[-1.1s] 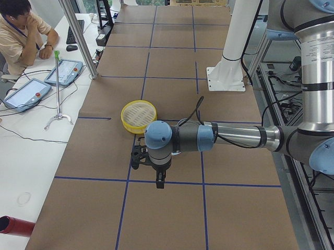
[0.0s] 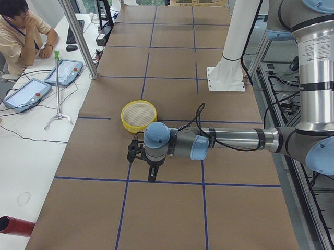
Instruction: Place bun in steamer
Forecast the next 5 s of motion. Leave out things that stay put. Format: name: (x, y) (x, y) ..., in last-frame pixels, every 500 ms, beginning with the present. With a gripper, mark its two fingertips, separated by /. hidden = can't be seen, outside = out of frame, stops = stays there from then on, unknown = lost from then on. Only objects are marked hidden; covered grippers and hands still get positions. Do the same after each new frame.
white bun: hidden hidden hidden hidden (171, 139) (171, 137) (167, 132) (157, 125) (148, 117) (142, 114) (142, 114)
black robot gripper: (151, 181)/(153, 174) (152, 161)/(155, 155) (156, 152)/(159, 146) (162, 148)/(165, 142) (166, 144)/(168, 139) (167, 140)/(169, 136) (163, 134)/(165, 131) (155, 127)/(157, 124) (147, 120)/(148, 117) (142, 117)/(142, 114) (141, 118)/(142, 114)

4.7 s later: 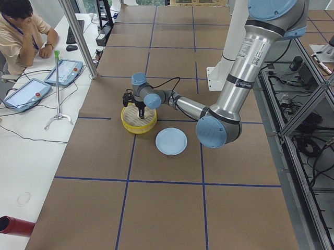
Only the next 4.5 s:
black robot gripper: (142, 117)/(142, 114) (140, 119)/(141, 114) (131, 120)/(133, 114) (130, 148)/(132, 142) (130, 174)/(132, 167) (142, 183)/(144, 175) (155, 192)/(156, 183) stops

